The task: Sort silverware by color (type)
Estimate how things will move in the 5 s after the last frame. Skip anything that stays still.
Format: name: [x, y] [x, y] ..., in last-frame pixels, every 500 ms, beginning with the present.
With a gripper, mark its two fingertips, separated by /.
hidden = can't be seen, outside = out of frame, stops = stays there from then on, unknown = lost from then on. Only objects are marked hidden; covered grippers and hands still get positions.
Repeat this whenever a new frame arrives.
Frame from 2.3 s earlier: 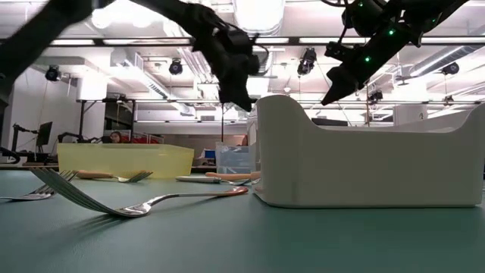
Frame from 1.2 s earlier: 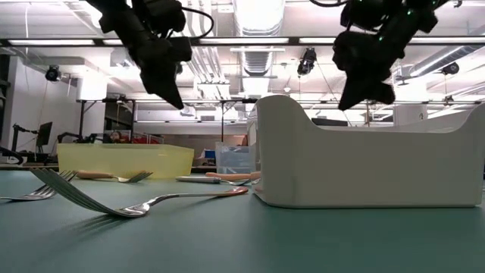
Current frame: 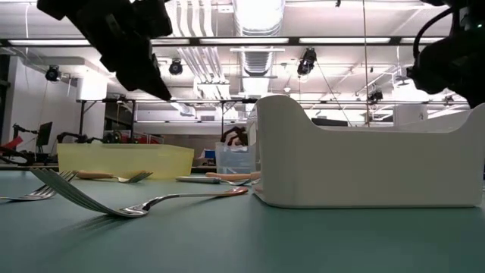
white plastic bin: [368, 155] [368, 155] [368, 155] [368, 155] [366, 155] [365, 155] [365, 155] [354, 155] stops
metal fork with orange-red handle: hidden hidden hidden hidden hidden hidden hidden hidden hidden [359, 61] [350, 55]
robot's left gripper: [168, 97]/[168, 97] [187, 76]/[187, 76] [190, 72]/[190, 72] [190, 71]/[190, 71] [191, 70]/[191, 70] [193, 68]/[193, 68] [196, 63]/[196, 63] [199, 57]/[199, 57] [201, 54]/[201, 54] [207, 39]/[207, 39] [211, 36]/[211, 36]
robot's right gripper: outside outside outside [481, 176]/outside [480, 185]/outside [477, 197]/outside [477, 197]/[477, 197] [460, 166]/[460, 166] [415, 127]/[415, 127] [351, 60]/[351, 61] [335, 45]/[335, 45]

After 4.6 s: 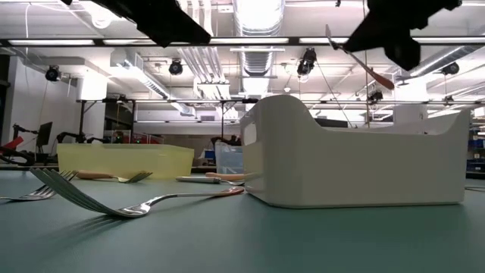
white plastic bin: [353, 155] [353, 155] [353, 155] [353, 155] [353, 155] [353, 155] [365, 156] [369, 156] stops
metal fork with orange-red handle: [359, 61] [350, 56] [355, 66] [355, 81] [343, 99] [338, 122] [348, 124] [349, 123] hidden hidden hidden
robot's left gripper: [208, 38]/[208, 38] [211, 35]/[211, 35] [212, 34]/[212, 34] [211, 35]/[211, 35] [211, 35]/[211, 35] [212, 35]/[212, 35] [212, 34]/[212, 34] [212, 34]/[212, 34] [212, 34]/[212, 34] [210, 35]/[210, 35] [177, 80]/[177, 80]
robot's right gripper: [344, 51]/[344, 51] [333, 45]/[333, 45] [333, 57]/[333, 58] [355, 79]/[355, 79] [325, 90]/[325, 90] [329, 118]/[329, 118] [345, 121]/[344, 121] [340, 121]/[339, 121] [340, 121]/[339, 121] [339, 120]/[332, 122] [324, 87]/[318, 89]

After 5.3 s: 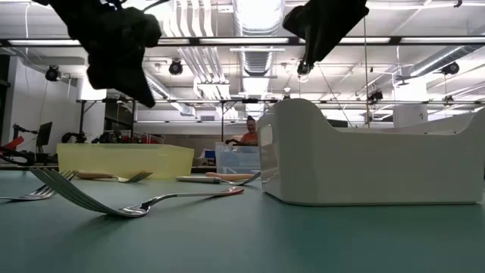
fork with wooden handle: [112, 177] [112, 177] [112, 177] [112, 177] [112, 177] [112, 177] [113, 177] [143, 143] [179, 100] [210, 67] [221, 69]
robot's left gripper: [151, 105]/[151, 105] [121, 130]/[121, 130] [113, 132]/[113, 132] [118, 136]/[118, 136] [118, 157]/[110, 161] [117, 174]/[105, 180] [112, 178]/[105, 181] [108, 179]/[107, 179] [185, 100]/[185, 100] [216, 59]/[217, 59] [225, 63]/[225, 63]
robot's right gripper: [317, 61]/[311, 64] [284, 45]/[282, 46] [280, 57]/[279, 58] [277, 64]/[277, 65] [281, 74]/[280, 75] [281, 75]/[281, 75] [281, 75]/[281, 75] [281, 74]/[280, 75] [273, 62]/[274, 64] [243, 45]/[245, 47] [240, 43]/[247, 49]

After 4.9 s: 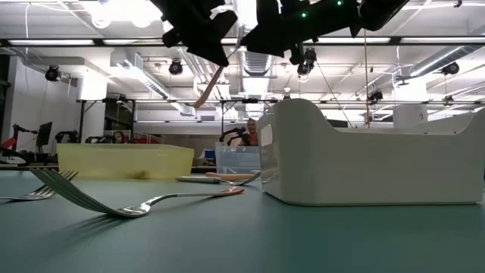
fork with wooden handle: [220, 70] [227, 67] [232, 67] [243, 75] [246, 176] [259, 178] [259, 178] [259, 178] [259, 178] [259, 178] [259, 174]
robot's left gripper: [224, 64]/[224, 64] [231, 60]/[231, 60] [237, 57]/[237, 57] [237, 57]/[238, 56] [227, 58]/[229, 58] [217, 73]/[218, 73] [255, 100]/[256, 100] [267, 134]/[268, 134] [270, 152]/[274, 153] [270, 167]/[274, 170] [267, 179]/[271, 182]
robot's right gripper: [241, 44]/[246, 49] [238, 31]/[247, 39] [235, 41]/[240, 45] [234, 46]/[234, 46] [244, 44]/[244, 44] [272, 65]/[273, 65] [300, 94]/[300, 94] [289, 83]/[289, 83] [286, 59]/[286, 59] [290, 70]/[290, 70] [290, 69]/[290, 69]

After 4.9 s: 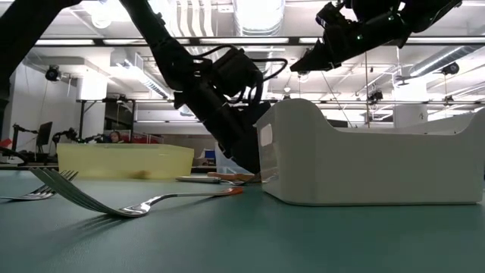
fork with wooden handle: [259, 178] [256, 157] [242, 127] [197, 67] [201, 46] [211, 49] [218, 55] [224, 53] [225, 53] [231, 64] [251, 65]
robot's left gripper: [267, 178]/[272, 181] [267, 178]/[268, 179] [250, 122]/[251, 123] [195, 61]/[197, 62] [195, 50]/[198, 50] [206, 53]/[208, 53] [207, 62]/[210, 62] [215, 60]/[218, 61] [216, 60]/[219, 60] [214, 59]/[220, 60] [212, 56]/[222, 59]
robot's right gripper: [290, 69]/[290, 69] [290, 70]/[290, 70] [289, 66]/[289, 66] [277, 60]/[277, 60] [251, 58]/[251, 58] [242, 40]/[243, 48] [233, 35]/[237, 50] [232, 37]/[236, 51] [233, 43]/[235, 46] [233, 48]/[233, 49] [239, 63]/[239, 63]

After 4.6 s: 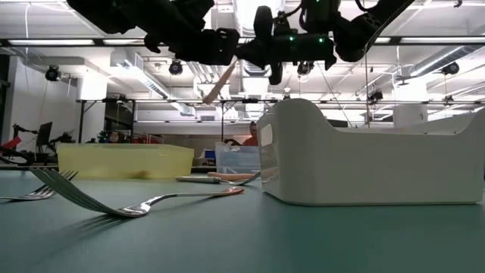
fork with wooden handle: [232, 67] [255, 64] [279, 62] [276, 58] [273, 58] [272, 58] [270, 59] [270, 58] [249, 58] [222, 59] [185, 58]
robot's left gripper: [213, 59]/[220, 61] [212, 51]/[222, 53] [235, 9]/[238, 2] [238, 18]/[243, 5] [259, 48]/[267, 36] [268, 50]/[277, 38] [272, 43]/[274, 41] [273, 40]/[273, 40] [266, 42]/[266, 42] [240, 52]/[240, 52] [182, 47]/[182, 47]
robot's right gripper: [233, 51]/[234, 51] [243, 67]/[243, 67] [261, 40]/[261, 41] [255, 30]/[255, 31] [254, 27]/[254, 27] [252, 23]/[252, 23] [252, 22]/[252, 22] [252, 20]/[251, 21] [249, 5]/[250, 13] outside/[253, 3] [236, 19]/[242, 25]

